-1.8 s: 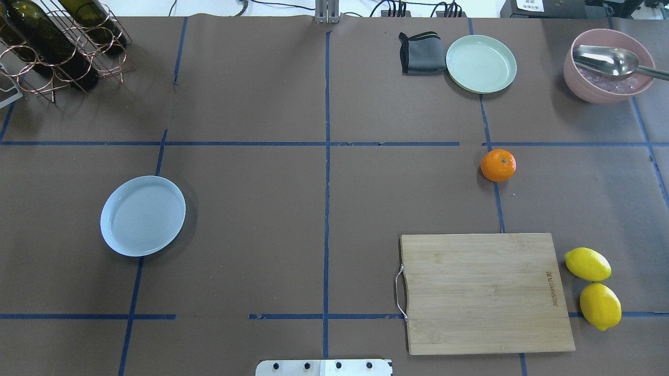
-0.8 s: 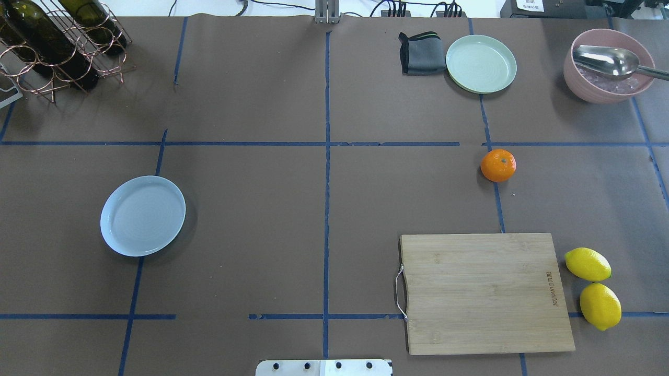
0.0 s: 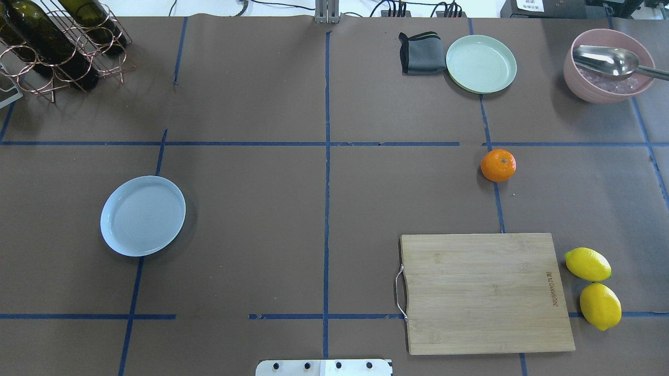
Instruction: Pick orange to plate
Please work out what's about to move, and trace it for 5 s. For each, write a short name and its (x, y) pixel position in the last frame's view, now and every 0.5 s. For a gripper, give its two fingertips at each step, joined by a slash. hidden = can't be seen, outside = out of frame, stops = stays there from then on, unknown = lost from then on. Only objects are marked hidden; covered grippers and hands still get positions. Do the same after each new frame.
light blue plate: (143, 215) (143, 215) (143, 215) (143, 215) (143, 215) (146, 213) (168, 199) (237, 159) (295, 160) (329, 169) (329, 171)
left gripper: outside (70, 184)/(69, 188) (89, 198)/(88, 202) (106, 208)/(104, 213) (112, 206)/(110, 211) (113, 207)/(111, 210) (131, 195)/(129, 198) (200, 159)/(199, 163) (262, 158)/(261, 162) (300, 166)/(298, 170) (289, 165)/(287, 171)

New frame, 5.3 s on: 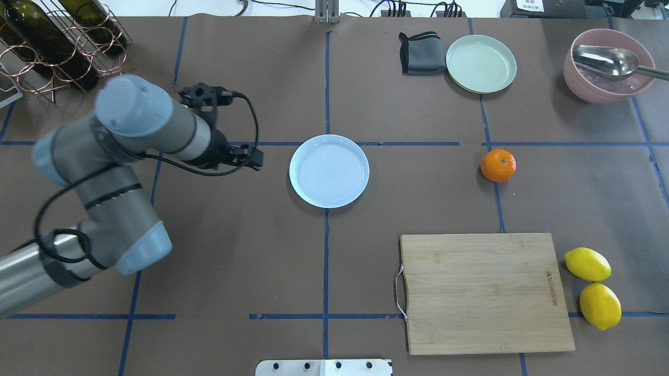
orange: (499, 165) (499, 165) (499, 165) (499, 165) (499, 165) (499, 165) (499, 165) (499, 165) (499, 165) (496, 165) (429, 159)
left gripper: (261, 157)/(259, 166) (152, 124)/(148, 134) outside outside outside outside outside outside outside outside outside
right gripper: outside (656, 128)/(663, 133) (615, 119)/(642, 114) (580, 118)/(610, 112) (524, 138)/(555, 130) (487, 158)/(518, 150) (483, 166)/(514, 157) (482, 169)/(513, 160) (482, 171)/(512, 162) (480, 171)/(510, 161) (412, 162)/(445, 157)

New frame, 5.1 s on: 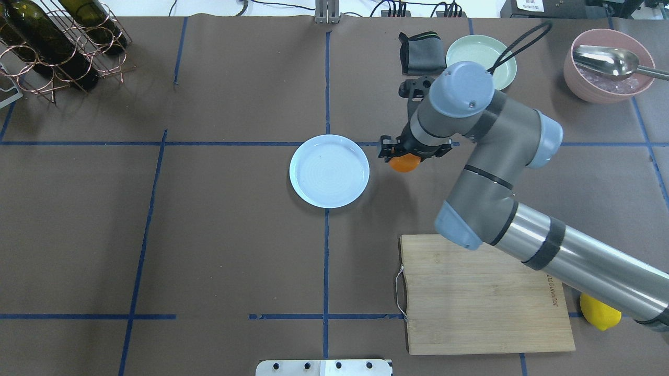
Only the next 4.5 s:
orange: (405, 157) (339, 160) (335, 164) (332, 165) (334, 155) stops
right gripper: (388, 159)/(422, 156) (322, 161)/(356, 161) (315, 165)/(353, 165) (319, 158)/(361, 159) (396, 116)/(438, 112) (489, 89)/(526, 77) outside outside outside outside

